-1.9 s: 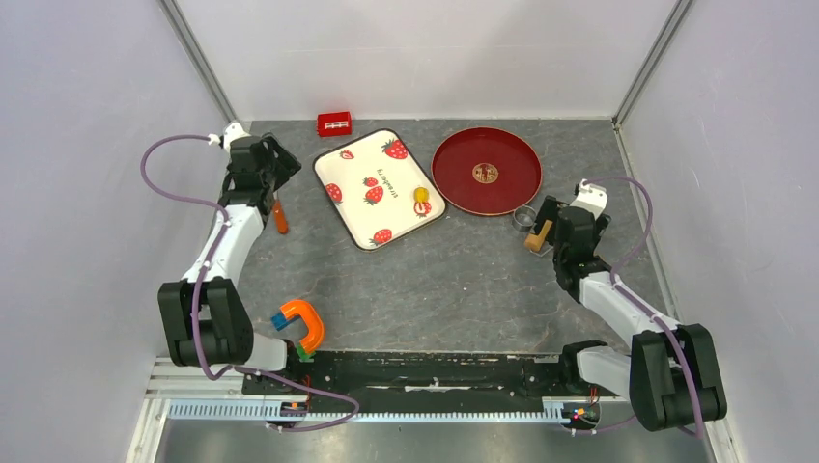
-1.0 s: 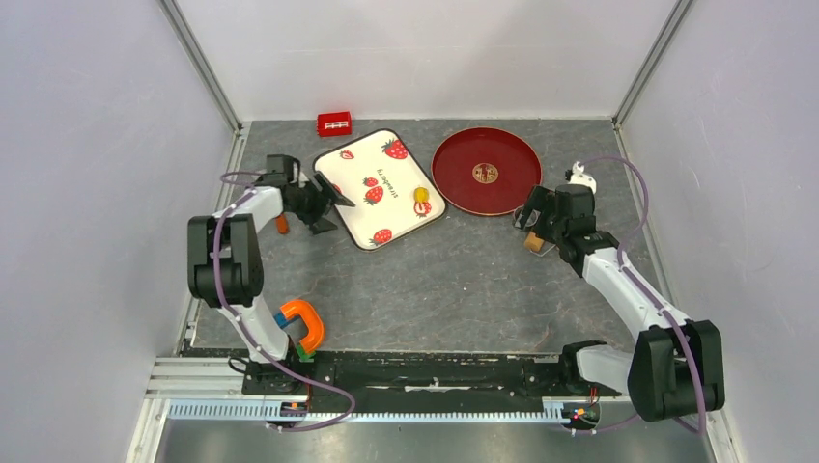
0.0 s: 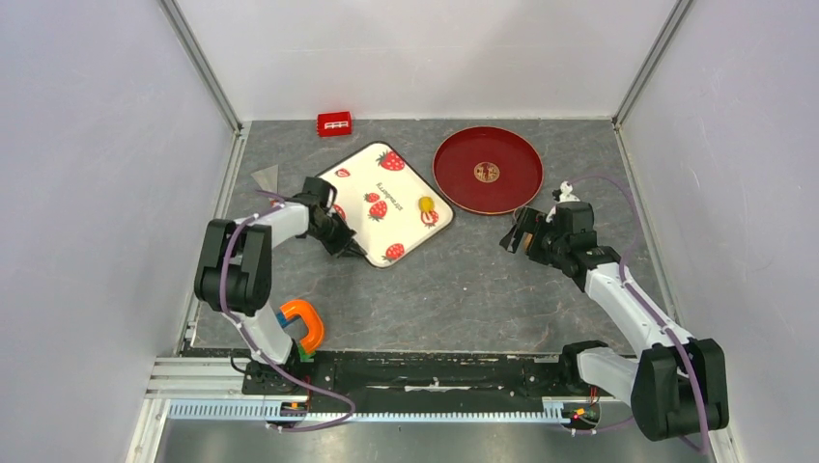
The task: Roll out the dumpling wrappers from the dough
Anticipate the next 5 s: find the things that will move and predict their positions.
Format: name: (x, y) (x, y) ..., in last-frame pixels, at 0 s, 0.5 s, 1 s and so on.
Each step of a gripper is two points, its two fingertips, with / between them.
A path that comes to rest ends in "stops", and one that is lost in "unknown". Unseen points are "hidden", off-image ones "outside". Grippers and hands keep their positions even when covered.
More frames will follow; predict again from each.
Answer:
strawberry pattern tray: (385, 205) (413, 231) (418, 237) (399, 258) (416, 284) (416, 284) (417, 278) (417, 266) stops
yellow dough lump: (426, 203) (455, 236) (461, 243) (444, 242) (445, 246) (445, 246) (446, 240) (448, 231) stops
robot's left gripper: (364, 254)/(364, 254) (380, 281)/(398, 265) (383, 217)/(398, 203) (373, 193)/(391, 182) (366, 210)/(387, 201) (329, 278)/(350, 262) (342, 292)/(354, 283) (346, 266)/(356, 258) (332, 252)/(347, 242) (329, 265)/(345, 256) (323, 278)/(339, 269)
robot's right gripper: (502, 242)/(532, 253) (487, 260)/(512, 269) (477, 270)/(493, 275) (472, 252)/(475, 252) (475, 238)/(495, 231) (481, 261)/(504, 258) (467, 270)/(484, 270) (465, 250)/(483, 251) (468, 238)/(489, 237) (457, 218)/(464, 218) (455, 218)/(456, 218)

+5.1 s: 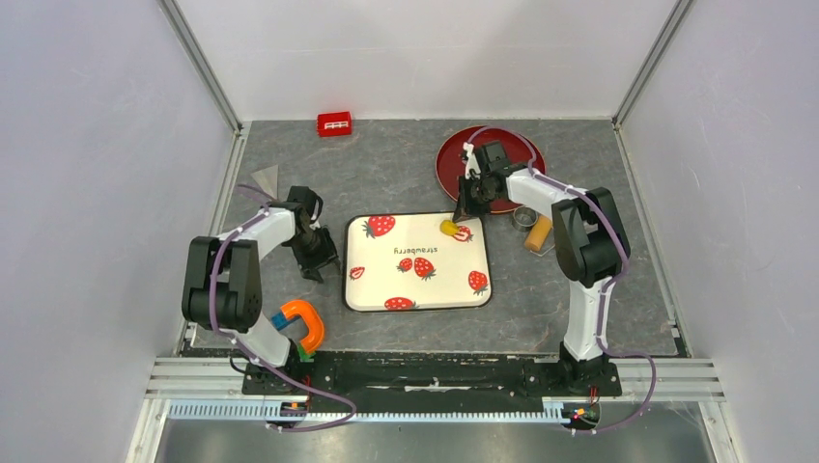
yellow dough lump: (449, 226) (443, 235) (436, 246) stops
wooden dough roller: (557, 244) (557, 244) (557, 244) (557, 244) (557, 244) (560, 240) (566, 229) (566, 221) (559, 220) (560, 240) (563, 239)
robot's left gripper: (325, 279)/(341, 271) (331, 278)/(347, 270) (334, 273)/(349, 266) (340, 247)/(356, 240) (405, 244)/(421, 241) (418, 243)/(434, 241) (418, 244)/(434, 242) (419, 246)/(435, 244) (423, 238)/(439, 236) (424, 233)/(440, 231) (394, 183)/(422, 182)
robot's right gripper: (454, 220)/(455, 220) (444, 228)/(445, 228) (435, 233)/(436, 232) (497, 216)/(501, 217) (555, 242)/(565, 251) (568, 243)/(585, 263) (578, 225)/(595, 244) (577, 206)/(593, 226) (565, 206)/(571, 209) (557, 225)/(571, 230) (559, 226)/(566, 227)

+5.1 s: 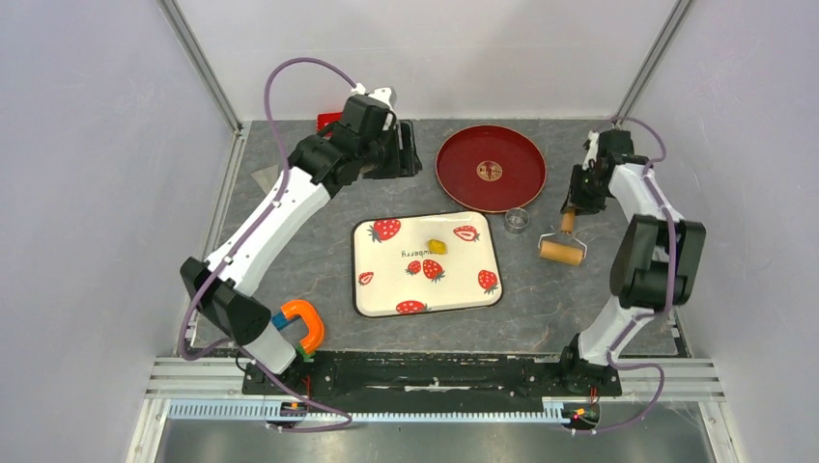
wooden dough roller: (564, 237) (531, 217) (490, 211) (470, 211) (461, 206) (411, 195) (376, 198) (387, 179) (395, 165) stops
robot's left gripper: (394, 168)/(420, 166) (431, 171)/(448, 169) (459, 205)/(470, 204) (465, 226)/(472, 226) (463, 225)/(463, 225) (405, 196)/(405, 196) (367, 200)/(367, 200) (379, 186)/(379, 186) (377, 165)/(377, 165) stops
robot's right gripper: (565, 211)/(573, 213) (560, 166)/(568, 167) (479, 190)/(485, 189) (468, 188)/(473, 187) (460, 176)/(483, 175) (481, 148)/(505, 150) (473, 155)/(493, 162) (450, 151)/(468, 163) (421, 151)/(438, 165) (406, 152)/(416, 164) (406, 164)/(414, 172)

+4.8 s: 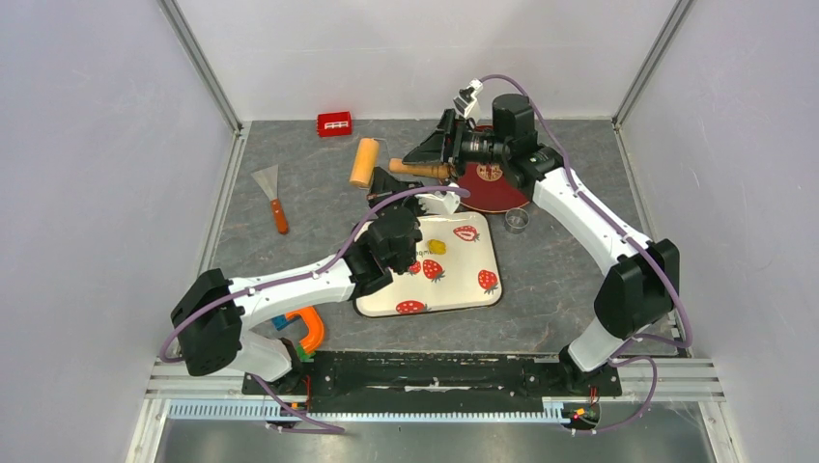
wooden dough roller: (395, 165) (396, 166) (401, 171) (443, 181) (467, 194) (476, 203) (473, 205) (467, 201) (466, 198) (468, 203) (458, 207)
robot's left gripper: (380, 168)/(380, 168) (381, 169)/(381, 169) (376, 160)/(393, 179) (379, 201)/(408, 218) (416, 277)/(443, 292) (390, 260)/(409, 250) (343, 260)/(365, 248) (346, 259)/(367, 249) (348, 256)/(366, 241) (353, 269)/(371, 255) (357, 267)/(371, 258)
robot's right gripper: (405, 160)/(414, 171) (408, 168)/(412, 172) (409, 172)/(414, 176) (447, 178)/(453, 182) (472, 195)/(479, 195) (477, 203)/(485, 203) (474, 204)/(481, 204) (469, 198)/(476, 198) (467, 197)/(474, 197) (471, 199)/(478, 199) (459, 204)/(467, 203)

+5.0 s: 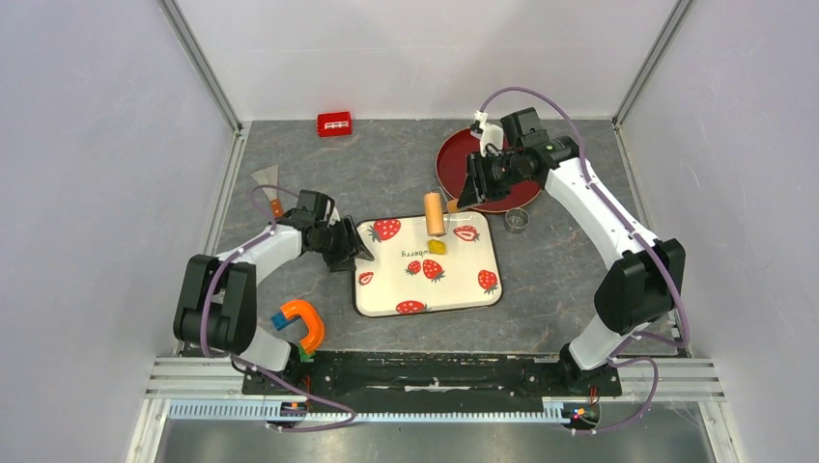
strawberry pattern tray: (426, 263) (425, 264) (423, 265) (426, 264) (436, 264) stops
wooden dough roller: (457, 207) (461, 211) (461, 214) (460, 211) (463, 211) (467, 211) (466, 211) (463, 217) (461, 219) (463, 223) (466, 224)
robot's left gripper: (357, 266)/(372, 257) (349, 266)/(363, 260) (348, 273)/(360, 268) (357, 271)/(357, 271) (368, 273)/(368, 273) stops
robot's right gripper: (460, 204)/(468, 203) (463, 209)/(471, 208) (462, 215)/(471, 214) (460, 206)/(468, 205) (461, 210)/(470, 208) (467, 215)/(476, 212) (463, 210)/(473, 207) (459, 215)/(468, 212) (456, 220)/(465, 216) (460, 223)/(469, 219) (463, 226)/(472, 222)

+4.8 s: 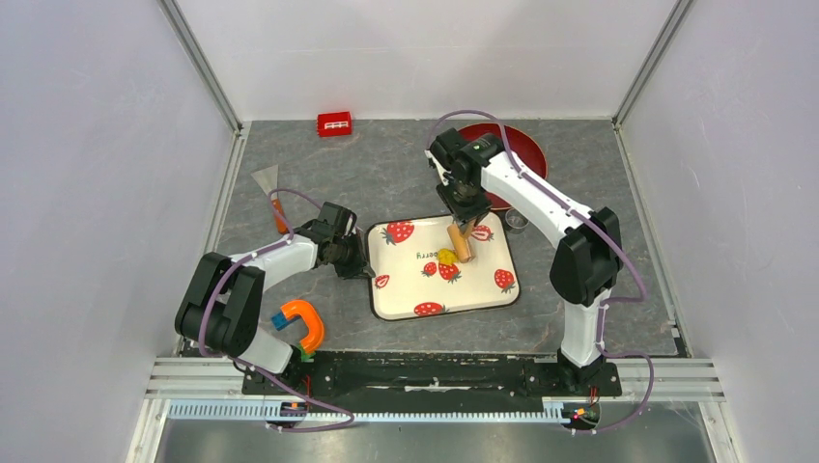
wooden dough roller: (467, 228) (463, 218) (453, 224) (449, 230) (450, 230) (448, 225) (454, 223) (453, 227) (453, 230) (459, 232) (459, 227)
robot's right gripper: (464, 230)/(473, 225) (459, 218)/(469, 214) (450, 224)/(459, 220) (447, 231)/(456, 226) (449, 236)/(458, 230) (448, 225)/(457, 220) (455, 225)/(464, 219) (455, 228)/(464, 223) (455, 232)/(464, 225) (463, 233)/(472, 226) (458, 228)/(467, 221)

